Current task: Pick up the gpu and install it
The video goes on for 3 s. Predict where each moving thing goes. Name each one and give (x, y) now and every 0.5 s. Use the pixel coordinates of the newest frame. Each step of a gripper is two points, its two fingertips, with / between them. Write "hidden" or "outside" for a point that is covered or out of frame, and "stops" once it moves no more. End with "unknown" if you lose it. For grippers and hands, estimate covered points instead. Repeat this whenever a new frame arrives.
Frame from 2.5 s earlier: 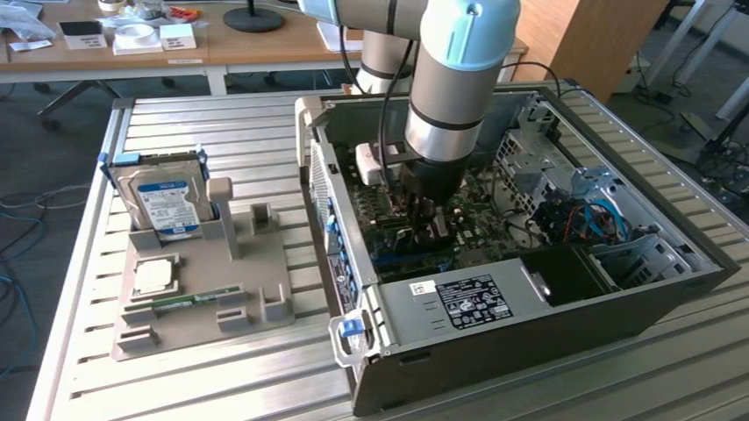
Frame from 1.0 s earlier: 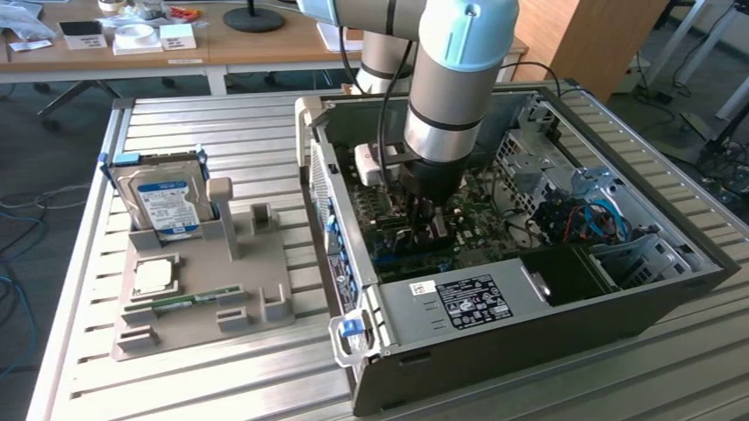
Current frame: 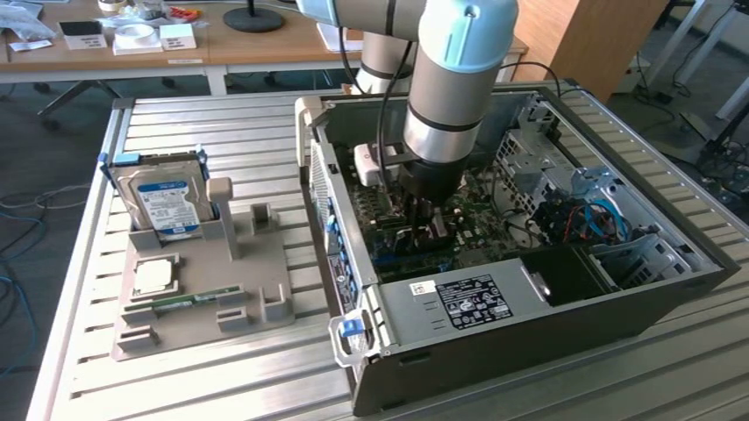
gripper: (411, 233)/(418, 250) (412, 230)/(419, 247) (413, 223)/(421, 240) (416, 216)/(423, 233) (418, 208)/(425, 226) (420, 204)/(427, 221) (422, 200)/(429, 217)

